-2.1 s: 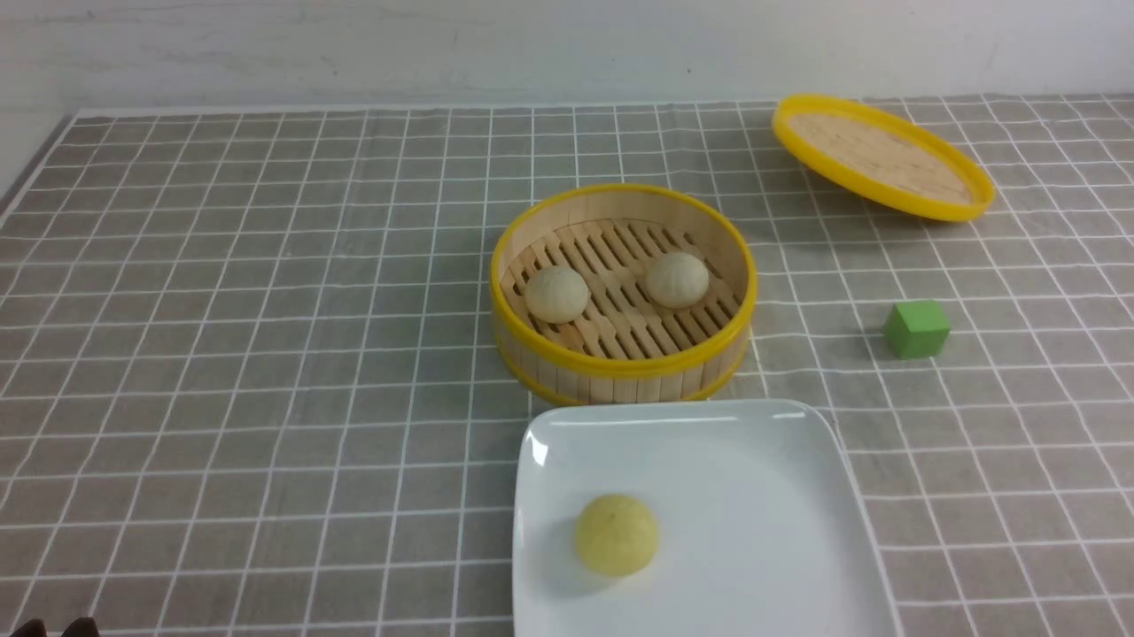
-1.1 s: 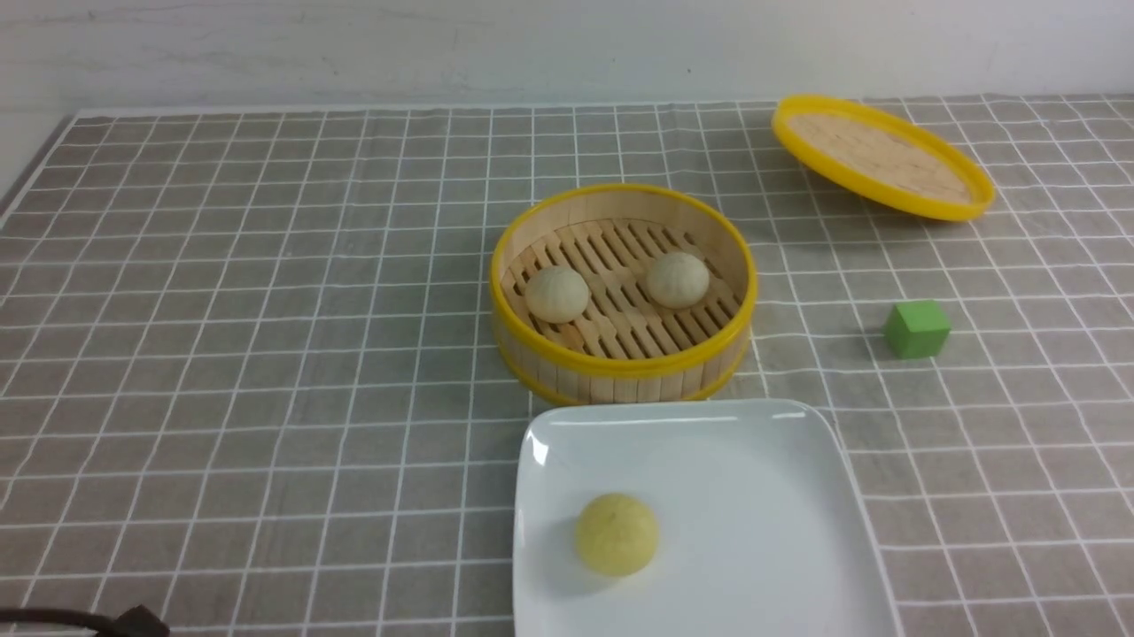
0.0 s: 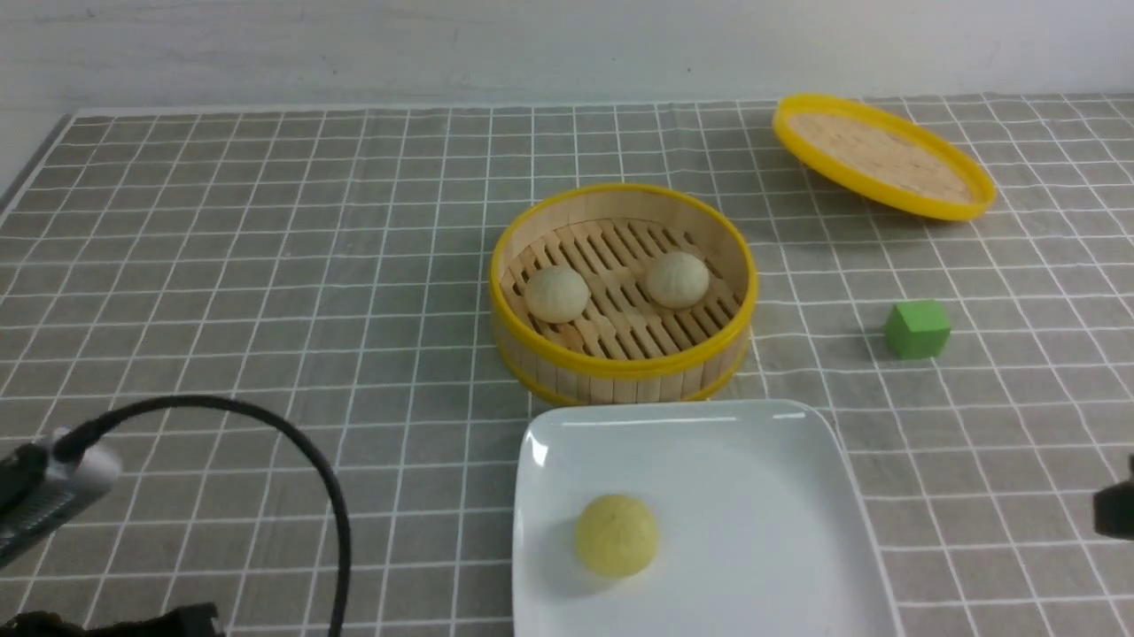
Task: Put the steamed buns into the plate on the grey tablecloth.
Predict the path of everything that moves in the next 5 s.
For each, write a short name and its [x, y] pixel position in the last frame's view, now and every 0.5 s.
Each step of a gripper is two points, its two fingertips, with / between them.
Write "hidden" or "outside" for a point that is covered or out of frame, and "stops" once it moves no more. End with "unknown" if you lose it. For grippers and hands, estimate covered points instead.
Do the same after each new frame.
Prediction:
white steamed bun: [675, 280] [675, 280] [696, 263] [723, 241] [764, 425] [775, 538] [771, 550] stops
white steamed bun: [556, 294] [556, 294] [556, 294] [556, 294] [556, 294] [556, 294] [556, 294] [556, 294] [556, 294] [555, 296] [580, 333]
robot's left gripper: outside outside outside outside outside [197, 626]/[211, 619] [165, 424]/[217, 404] [364, 304]/[414, 287] [530, 241]/[583, 244] [547, 272]/[596, 280] [570, 291]/[575, 292]
robot's right gripper: [1115, 520]/[1119, 521] [731, 338]/[750, 333] [662, 268]/[698, 251] [707, 247]/[711, 246] [800, 401]/[805, 399] [757, 528]/[802, 518] [901, 444]/[922, 432] [1093, 537]/[1093, 537] [1071, 571]/[1072, 570] [1057, 563]/[1060, 561] [1052, 563]/[1056, 560]

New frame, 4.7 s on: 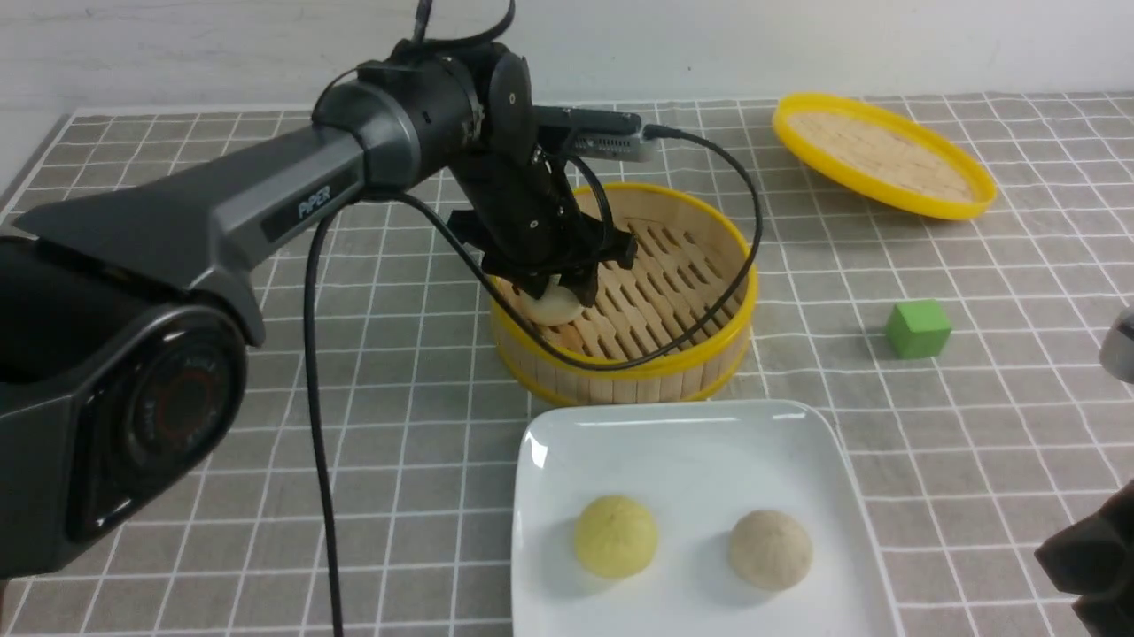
white steamed bun: [555, 297] [596, 357] [638, 417] [665, 460] [671, 477] [675, 490] stops
robot's left gripper: [549, 289]/[594, 297] [559, 251]/[562, 251] [641, 358]/[645, 360] [660, 446]/[673, 450] [637, 436]/[704, 453] [625, 391]/[695, 409] [633, 399]/[665, 408] [634, 398]/[634, 398] [624, 391]/[624, 391] [574, 248]/[575, 249] outside
robot's right gripper: [1054, 564]/[1057, 561] [1052, 563]/[1056, 559] [1050, 564]/[1056, 559] [1048, 565]/[1057, 558] outside outside outside outside outside outside outside

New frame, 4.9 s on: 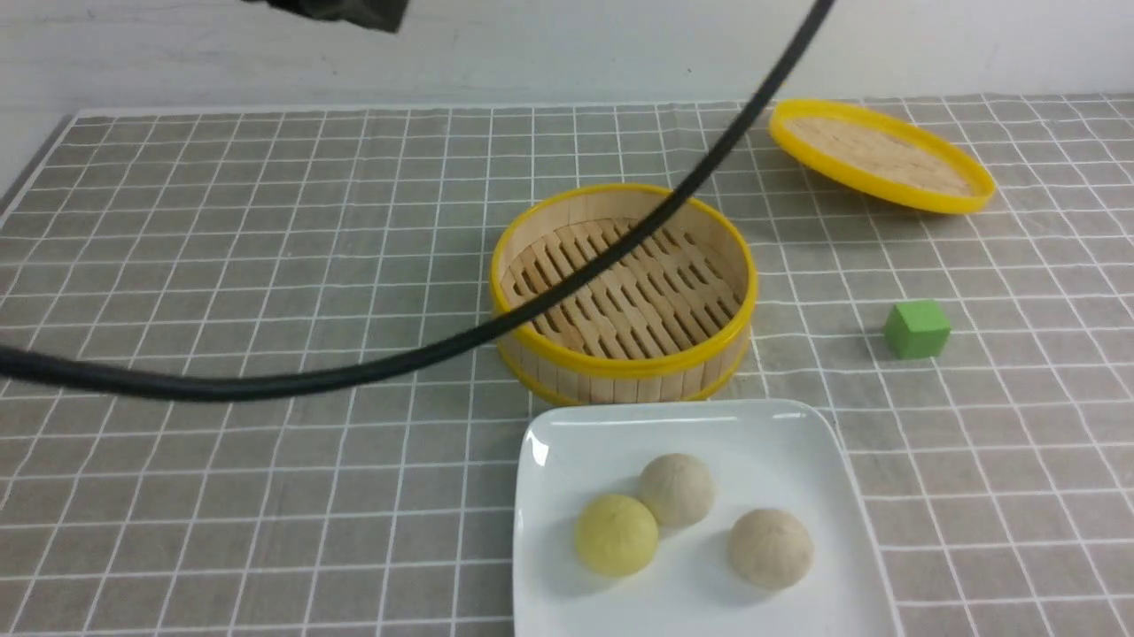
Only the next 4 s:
robot's left gripper: outside [150, 53]/[155, 55] [121, 394]/[125, 394] [167, 443]/[173, 443] [141, 444]/[150, 444] [73, 592]/[86, 592] outside outside outside

